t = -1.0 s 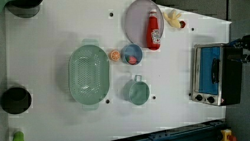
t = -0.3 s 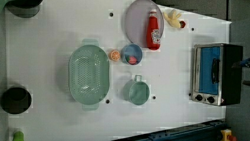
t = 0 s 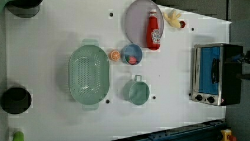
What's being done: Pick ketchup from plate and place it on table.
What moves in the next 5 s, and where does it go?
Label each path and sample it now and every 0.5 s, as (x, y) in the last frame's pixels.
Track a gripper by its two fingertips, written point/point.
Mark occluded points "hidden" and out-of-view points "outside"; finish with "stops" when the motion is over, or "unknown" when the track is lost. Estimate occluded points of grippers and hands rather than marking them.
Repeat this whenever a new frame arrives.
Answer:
red ketchup bottle: (153, 31) (153, 31) (153, 31) (153, 31) (153, 31) (153, 31) (154, 30) (159, 30) (173, 30) (200, 38) (204, 61)
black robot gripper: (226, 61)/(237, 76) (199, 54)/(212, 66) (174, 50)/(188, 58) (164, 42)/(177, 48) (154, 38)/(167, 41) (147, 38)/(157, 40) (143, 38)/(151, 40) (149, 38)/(156, 39) (162, 38)/(169, 39) (187, 46)/(195, 47) (191, 66)/(198, 69)

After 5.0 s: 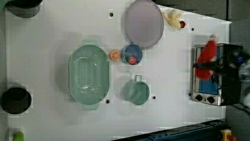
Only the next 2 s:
red ketchup bottle: (207, 60) (176, 74) (168, 71) (164, 70) (164, 70)
black robot gripper: (193, 65)/(201, 68) (166, 77)/(172, 78) (160, 74)/(169, 77) (177, 65)/(189, 74) (192, 56)/(205, 69)

